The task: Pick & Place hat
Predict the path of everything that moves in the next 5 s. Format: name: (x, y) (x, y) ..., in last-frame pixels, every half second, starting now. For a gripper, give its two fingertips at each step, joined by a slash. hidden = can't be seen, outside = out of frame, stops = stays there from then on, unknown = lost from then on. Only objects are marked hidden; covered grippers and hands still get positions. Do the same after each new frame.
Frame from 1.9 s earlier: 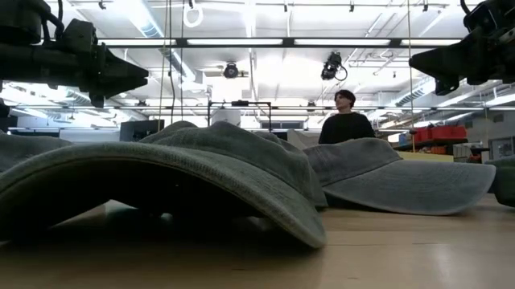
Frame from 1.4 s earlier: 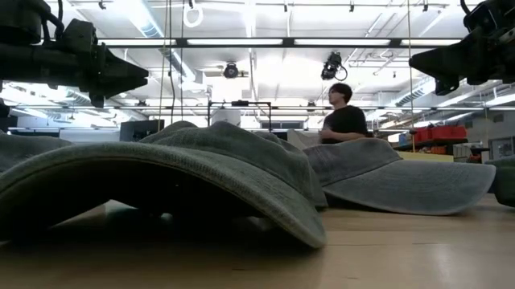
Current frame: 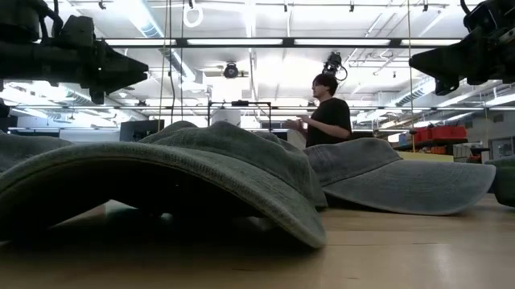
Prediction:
gray baseball cap: (24, 170) (24, 170) (24, 170) (24, 170) (24, 170) (24, 170) (31, 157) (47, 123) (63, 89) (93, 92) (127, 104)
green baseball cap: (163, 181) (163, 181) (163, 181) (163, 181) (163, 181) (163, 181) (164, 182) (168, 182) (172, 183) stops
robot's left gripper: (147, 77)/(148, 70) (147, 74)/(148, 68) (147, 62)/(147, 55) (155, 35)/(151, 25) (97, 80)/(92, 64) (23, 104)/(6, 79) outside outside (43, 27)/(43, 27) (89, 58)/(89, 58) (127, 75)/(127, 75)

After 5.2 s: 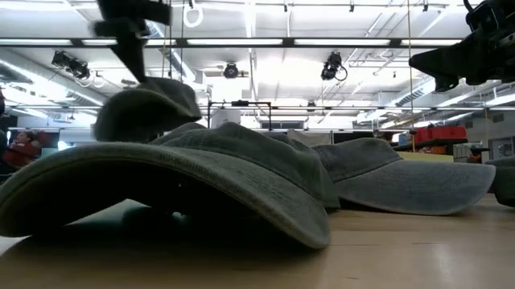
gray baseball cap: (147, 111) (111, 121) (145, 146) (131, 158) (129, 161) hidden hidden hidden hidden hidden hidden
robot's left gripper: (145, 82)/(145, 82) (135, 92)/(135, 92) (157, 123)/(157, 123) (122, 143)/(122, 143) (119, 138)/(124, 139) (146, 110)/(147, 111) (140, 142)/(140, 142) (122, 160)/(122, 160) (136, 123)/(136, 124) (159, 74)/(160, 72) (177, 55)/(177, 49)
robot's right gripper: (411, 61)/(409, 63) (411, 61)/(409, 63) (411, 61)/(409, 63) (411, 61)/(409, 63) (411, 60)/(409, 63) (405, 65)/(404, 68) (406, 66)/(404, 68) (406, 65)/(404, 68) (408, 47)/(404, 53) (413, 11)/(401, 24) (361, 28)/(347, 41)

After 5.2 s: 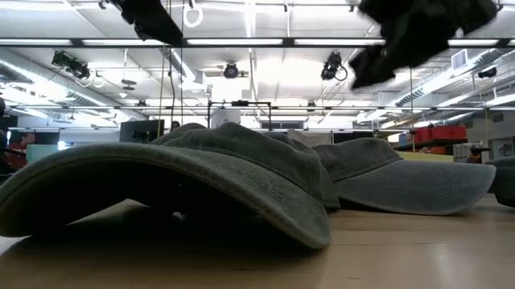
gray baseball cap: (393, 177) (391, 181) (328, 120) (274, 97) (254, 106) (244, 102) (236, 109) (193, 120) (140, 132) (120, 152) (122, 157)
robot's left gripper: (183, 45)/(182, 37) (179, 43)/(177, 34) (182, 43)/(183, 32) (234, 46)/(231, 42) (249, 68)/(247, 66) (242, 83)/(241, 83) (238, 88)/(238, 88) (198, 86)/(199, 86) (149, 104)/(150, 104) (150, 146)/(152, 147) (148, 139)/(157, 143)
robot's right gripper: (372, 84)/(352, 96) (378, 170)/(364, 171) (329, 83)/(329, 83) (268, 65)/(268, 65) (253, 86)/(253, 86) (252, 83)/(251, 83) (253, 84)/(252, 84) (282, 106)/(281, 100) (292, 110)/(291, 104) (290, 111)/(288, 105) (286, 109)/(287, 109)

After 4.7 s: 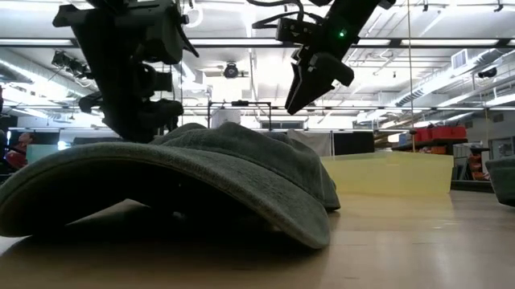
green baseball cap: hidden (290, 175) (290, 175) (290, 175) (289, 175) (288, 174) (292, 175) (304, 170) (334, 136) (364, 103) (385, 106)
robot's left gripper: (143, 151)/(149, 153) (155, 113)/(162, 116) (153, 82)/(161, 86) stops
robot's right gripper: (290, 112)/(288, 107) (276, 110)/(282, 113) (280, 149)/(291, 152) (267, 167)/(278, 171) (273, 162)/(273, 162) (270, 126)/(272, 127) (257, 159)/(270, 158) (276, 188)/(280, 186) (277, 115)/(277, 115) (358, 81)/(358, 81) (384, 91)/(384, 91)

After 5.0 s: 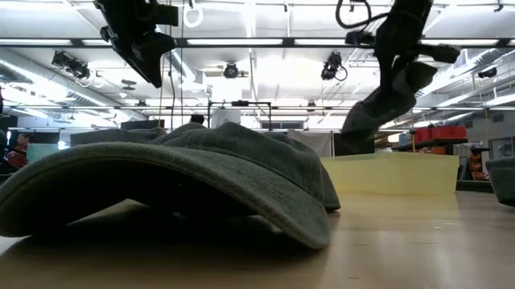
green baseball cap: (385, 106) (388, 144) (364, 148) (372, 157) (373, 159) (373, 159) (373, 159) (373, 159) (373, 161) (377, 158) (366, 159)
translucent yellow plastic bin: (390, 174) (388, 173) (374, 173) stops
robot's left gripper: (152, 81)/(160, 86) (154, 81)/(162, 86) (152, 86)/(162, 90) (152, 86)/(161, 91) (152, 86)/(160, 92) (152, 86)/(160, 91) (153, 86)/(161, 91) (176, 80)/(183, 85) stops
robot's right gripper: (384, 91)/(384, 91) (384, 133)/(384, 133) (352, 133)/(347, 130) (364, 110)/(355, 102) (353, 89)/(348, 87) (408, 82)/(405, 87) (403, 83)/(398, 88) (337, 107)/(339, 103) (353, 155)/(352, 151) (357, 150)/(357, 150) (342, 152)/(341, 152)

